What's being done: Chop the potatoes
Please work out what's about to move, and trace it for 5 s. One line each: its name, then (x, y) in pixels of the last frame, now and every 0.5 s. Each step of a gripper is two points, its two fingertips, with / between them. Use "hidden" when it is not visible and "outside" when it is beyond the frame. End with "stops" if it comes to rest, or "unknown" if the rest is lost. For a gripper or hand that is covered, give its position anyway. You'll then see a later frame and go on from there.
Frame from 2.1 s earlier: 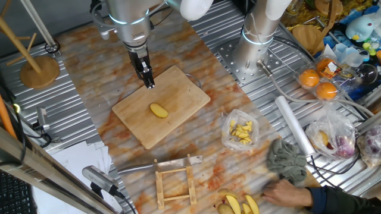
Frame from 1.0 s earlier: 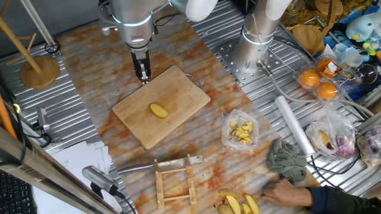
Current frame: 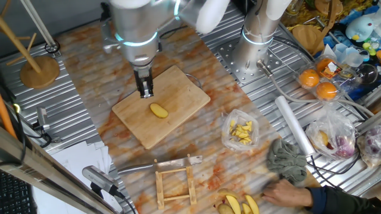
gripper: (147, 96)/(147, 96) (147, 95)/(147, 95) (146, 97)/(146, 97) (146, 97)/(146, 97) (151, 112)/(151, 112) (159, 139)/(159, 139) (160, 151)/(160, 151) (162, 154)/(161, 152) (162, 158)/(161, 153) (161, 154)/(161, 154) (161, 153)/(161, 153)

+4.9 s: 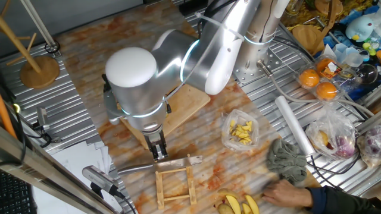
gripper: (161, 153)/(161, 153) (162, 157)/(161, 153) (169, 161)/(168, 156) (173, 163)/(171, 158) (173, 165)/(172, 160) (174, 166)/(172, 161) (174, 169)/(172, 164) stops

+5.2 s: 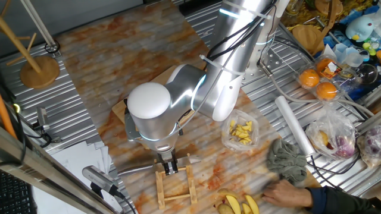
steel cleaver knife: (163, 165) (163, 165) (163, 162) (158, 156) (149, 145) (146, 130) (146, 119) (149, 117) (152, 115) stops
gripper: (173, 167)/(173, 167) (174, 166)/(174, 166) (173, 163)/(173, 163) (169, 156)/(169, 156) (163, 145)/(162, 144) (157, 129)/(157, 129) (156, 118)/(155, 117) (161, 114)/(161, 113) stops

